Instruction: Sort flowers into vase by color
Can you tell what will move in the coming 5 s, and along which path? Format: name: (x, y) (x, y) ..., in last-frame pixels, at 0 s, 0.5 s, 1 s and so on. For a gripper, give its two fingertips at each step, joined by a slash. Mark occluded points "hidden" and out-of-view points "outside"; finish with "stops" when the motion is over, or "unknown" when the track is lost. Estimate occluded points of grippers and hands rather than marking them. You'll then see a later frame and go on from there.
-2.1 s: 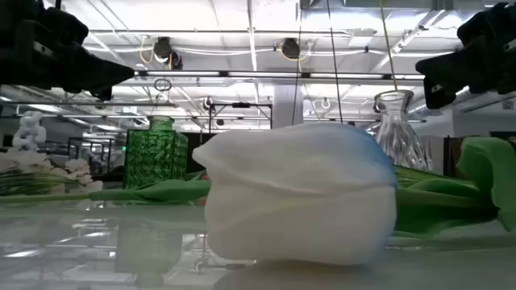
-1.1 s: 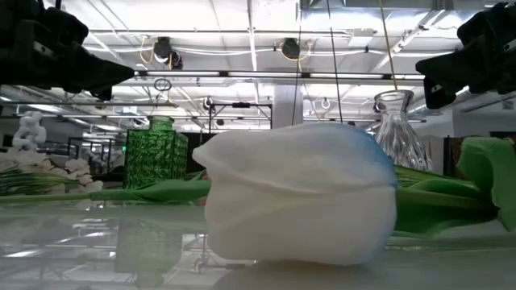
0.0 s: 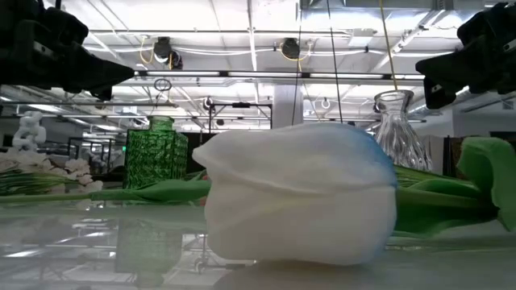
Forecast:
robot's left gripper: (132, 76)/(131, 75) (132, 76)/(131, 75) (132, 76)/(131, 75) (132, 75)/(131, 75) (132, 75)/(131, 74) (132, 74)/(131, 73) (133, 61)/(131, 60) (140, 71)/(140, 70) (138, 78)/(137, 76) (137, 75)/(136, 73) (137, 70)/(136, 68)
robot's right gripper: (416, 67)/(416, 67) (416, 67)/(416, 67) (416, 67)/(416, 67) (415, 66)/(415, 66) (409, 2)/(409, 2) outside (354, 61)/(355, 62) (387, 118)/(388, 121) (395, 173)/(396, 172) (401, 199)/(400, 195) (406, 178)/(406, 178)

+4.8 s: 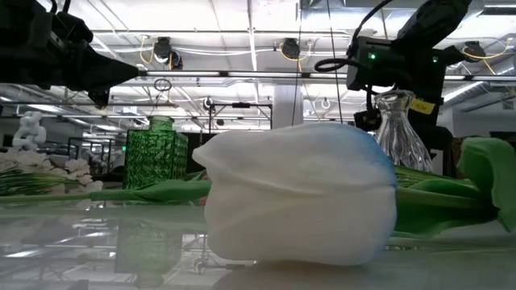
red tulip with green stem: hidden (421, 126) (356, 66) (355, 68) (360, 73) (364, 72) (366, 71) (343, 69) (278, 67) hidden hidden
robot's left gripper: (137, 74)/(136, 72) (138, 56)/(137, 54) (181, 7)/outside (247, 19)/(241, 16) (254, 62)/(248, 64) (256, 61)/(253, 63) (254, 62)/(251, 65) (240, 70)/(239, 70) (173, 37)/(173, 37) outside outside
robot's right gripper: (403, 195)/(403, 195) (380, 128)/(380, 128) (330, 66)/(330, 66) (329, 69)/(329, 69) (334, 73)/(334, 73) (337, 73)/(337, 73) (338, 72)/(338, 72) (330, 67)/(330, 71) (346, 8)/(345, 21) outside/(332, 11) outside

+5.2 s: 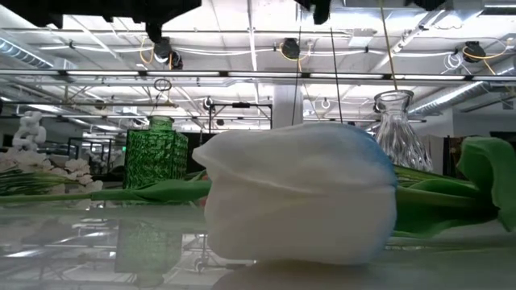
red tulip with green stem: hidden hidden hidden hidden hidden (231, 4) (260, 6) (281, 26) (287, 45) (290, 55) (293, 64)
robot's left gripper: (201, 1)/(201, 0) outside (214, 5)/(214, 5) (215, 0)/outside (215, 10)/(215, 6) (216, 26)/(215, 10) (210, 40)/(210, 21) (207, 39)/(205, 19) (203, 55)/(202, 38) stops
robot's right gripper: outside outside outside outside outside outside outside (278, 40)/(278, 40) (285, 72)/(285, 72) (287, 68)/(287, 68) (284, 82)/(284, 82)

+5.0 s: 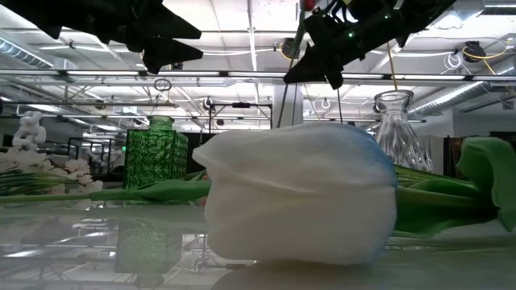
red tulip with green stem: (293, 64) (301, 77) (308, 89) (311, 93) stops
robot's left gripper: (202, 54)/(199, 36) (202, 54)/(199, 37) (201, 57)/(198, 41) (200, 61)/(197, 47) (199, 64)/(195, 49) (198, 65)/(195, 50) (199, 64)/(195, 50) (201, 58)/(198, 43) stops
robot's right gripper: (284, 82)/(284, 82) (285, 91)/(285, 92) (294, 102)/(300, 108) (315, 95)/(323, 107) (344, 89)/(353, 102) (376, 117)/(394, 123) (380, 159)/(405, 169) (378, 169)/(398, 177) (376, 184)/(397, 191) (384, 190)/(392, 192) (373, 161)/(373, 161)

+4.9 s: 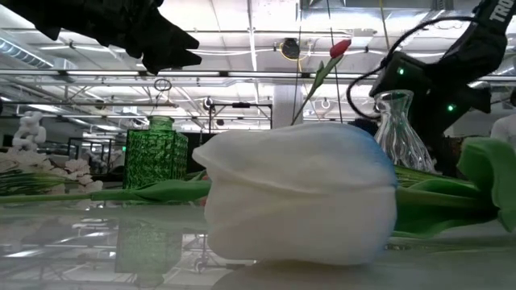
red tulip with green stem: hidden (373, 52) (419, 24) hidden hidden hidden hidden hidden hidden hidden (244, 20)
robot's left gripper: (200, 60)/(197, 46) (200, 60)/(197, 46) (204, 47)/(202, 29) (238, 7)/outside outside outside outside outside outside outside (245, 20)/(245, 20)
robot's right gripper: (375, 172)/(375, 172) (377, 93)/(377, 93) outside outside outside outside outside outside outside outside outside

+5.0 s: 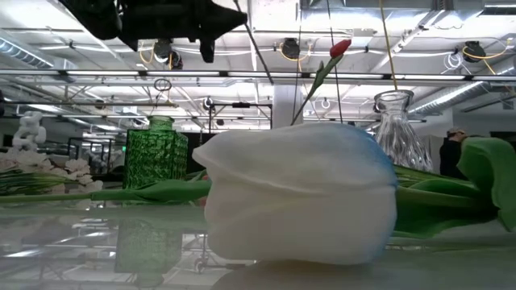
red tulip with green stem: (244, 20) (247, 37) (249, 54) (251, 71) (252, 86) (250, 96) (243, 95) stops
robot's left gripper: (245, 20)/(245, 20) (252, 51)/(252, 51) (251, 60)/(251, 60) (257, 84)/(257, 84) (257, 104)/(259, 101) (230, 128)/(232, 123) (177, 140)/(174, 138) (163, 155)/(161, 158) (158, 175)/(156, 178) (171, 165)/(170, 170) (184, 169)/(178, 173)

